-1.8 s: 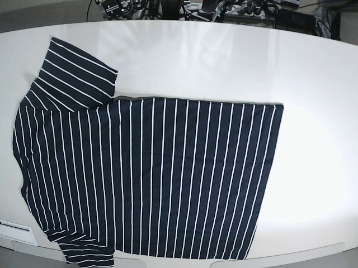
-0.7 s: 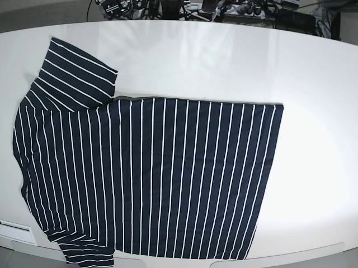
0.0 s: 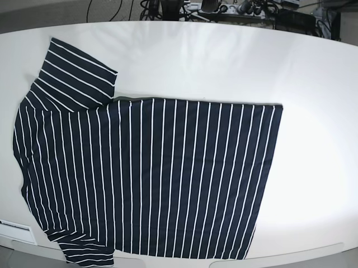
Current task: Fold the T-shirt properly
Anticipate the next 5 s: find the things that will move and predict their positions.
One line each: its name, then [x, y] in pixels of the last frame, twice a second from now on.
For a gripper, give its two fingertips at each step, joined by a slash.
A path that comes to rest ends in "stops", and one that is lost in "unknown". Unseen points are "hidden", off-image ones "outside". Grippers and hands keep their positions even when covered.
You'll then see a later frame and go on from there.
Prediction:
navy striped T-shirt: [137, 166] [137, 166] [137, 166] [137, 166] [137, 166] [137, 166] [136, 167] [137, 168] [138, 160] [140, 149] [140, 146]
robot's left gripper: outside [267, 5]/[267, 5] [272, 53]/[272, 53] [275, 78]/[275, 77] [268, 99]/[267, 81] [260, 112]/[261, 95] [258, 102]/[258, 101] [257, 103]/[257, 102] [264, 100]/[264, 99] [277, 61]/[277, 59] [278, 44]/[278, 43]
robot's right gripper: outside outside [91, 18]/[90, 18] [117, 55]/[117, 55] [118, 49]/[117, 50] [115, 50]/[114, 51] [107, 52]/[87, 65] [95, 57]/[77, 70] [79, 61]/[77, 63] [61, 40]/[59, 41] [46, 30]/[44, 31]

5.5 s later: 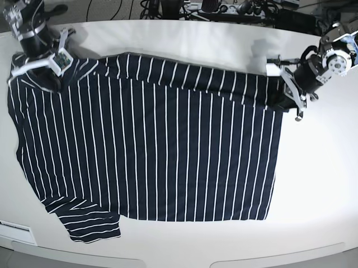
navy striped T-shirt: [141, 142] [142, 152] [142, 155] [141, 154] [142, 155] [142, 156] [143, 156] [136, 154] [135, 153] [138, 149] [144, 139]
robot's left gripper: [269, 102]/[269, 101] [274, 138]/[274, 137] [268, 136]/[268, 135] [268, 135]/[268, 134] [273, 147]/[272, 142] [283, 157]/[283, 156] [248, 137]/[248, 137] [253, 129]/[253, 128] [235, 132]/[234, 132] [213, 121]/[213, 121] [237, 99]/[237, 99]
robot's right gripper: [60, 86]/[58, 87] [56, 123]/[54, 125] [64, 133]/[62, 135] [54, 142]/[53, 143] [54, 154]/[52, 156] [52, 144]/[51, 145] [58, 112]/[57, 112] [41, 109]/[41, 109] [52, 107]/[52, 108] [53, 107]/[52, 108] [60, 95]/[59, 95]

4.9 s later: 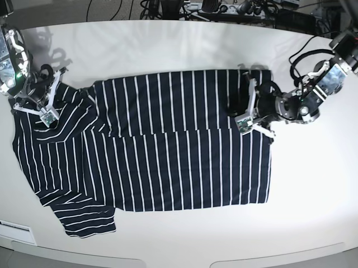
navy striped T-shirt: [141, 144] [154, 119] [164, 109] [165, 110] [163, 108] [157, 101] [150, 95] [148, 92] stops
robot's left gripper: [228, 102]/[228, 101] [251, 73]/[250, 72] [262, 64]/[262, 64] [262, 65]/[262, 65] [264, 72]/[264, 71] [263, 76]/[263, 76] [264, 82]/[264, 82] [261, 92]/[261, 92] [295, 180]/[294, 180] [294, 164]/[283, 165] [260, 159]/[259, 159]
robot's right gripper: [59, 99]/[58, 100] [47, 70]/[47, 71] [51, 75]/[50, 75] [61, 89]/[61, 90] [61, 76]/[60, 76] [58, 50]/[57, 51] [56, 45]/[55, 45] [41, 75]/[41, 75] [39, 89]/[38, 90] [45, 86]/[35, 91] [44, 96]/[32, 102]

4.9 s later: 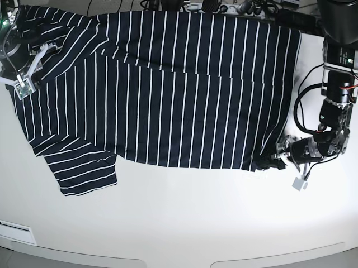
navy striped T-shirt: [147, 91] [147, 91] [147, 91] [151, 97] [157, 106] [153, 101] [152, 94] [152, 85] [151, 76] [151, 76] [149, 79]
robot's left gripper: [263, 161]/[255, 162] [263, 157]/[262, 157] [263, 156]/[262, 156] [262, 159]/[262, 159] [271, 192]/[271, 191] [281, 174]/[281, 174] [280, 170]/[279, 170] [294, 152]/[293, 152] [292, 118]/[292, 118] [294, 112]/[287, 103] [293, 112]/[286, 103]
robot's right gripper: [44, 88]/[34, 93] [26, 157]/[13, 158] [46, 165]/[39, 159] [57, 168]/[56, 167] [76, 182]/[75, 183] [53, 174]/[52, 174] [60, 146]/[59, 147] [50, 131]/[49, 132] [51, 112]/[50, 113] [57, 105]/[46, 117] [59, 123]/[44, 131]

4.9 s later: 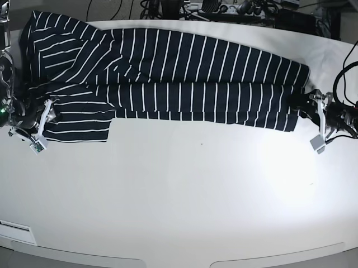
navy striped T-shirt: [150, 77] [147, 88] [149, 87] [151, 87] [152, 86] [152, 85] [152, 85] [143, 88] [119, 95] stops
robot's left gripper: [293, 112]/[286, 103] [291, 111]/[284, 102] [291, 111]/[284, 102] [291, 111]/[284, 103] [291, 112]/[283, 103] [291, 112]/[283, 104] [291, 121]/[284, 113] [310, 149]/[301, 142] [312, 148]/[303, 142] [289, 122]/[281, 120] [257, 114]/[251, 112]
robot's right gripper: [63, 119]/[48, 128] [65, 128]/[50, 134] [69, 143]/[67, 144] [79, 103]/[78, 104] [65, 77]/[64, 78] [67, 59]/[59, 73] [64, 102]/[63, 102] [64, 92]/[63, 92] [25, 96]/[24, 96] [28, 124]/[9, 124] [19, 122]/[0, 122]

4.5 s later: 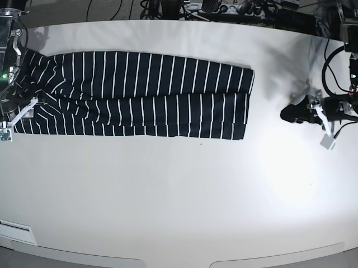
navy striped T-shirt: [119, 95] [119, 95] [119, 95] [119, 95] [119, 95] [119, 95] [119, 95] [126, 96] [151, 100] [143, 100] [130, 101]
robot's left gripper: [289, 122]/[281, 120] [257, 114]/[251, 112] [227, 111]/[221, 108] [245, 121]/[237, 119] [253, 126]/[243, 126] [238, 118]/[228, 117] [227, 111]/[217, 110] [229, 112]/[227, 112] [277, 123]/[275, 123] [261, 116]/[259, 115] [221, 122]/[220, 120]
robot's right gripper: [28, 124]/[9, 124] [19, 122]/[0, 122] [18, 122]/outside [17, 122]/outside [17, 122]/outside [17, 122]/outside [17, 122]/outside [18, 133]/outside [47, 130]/[46, 130] [50, 111]/[50, 111] [58, 111]/[57, 111]

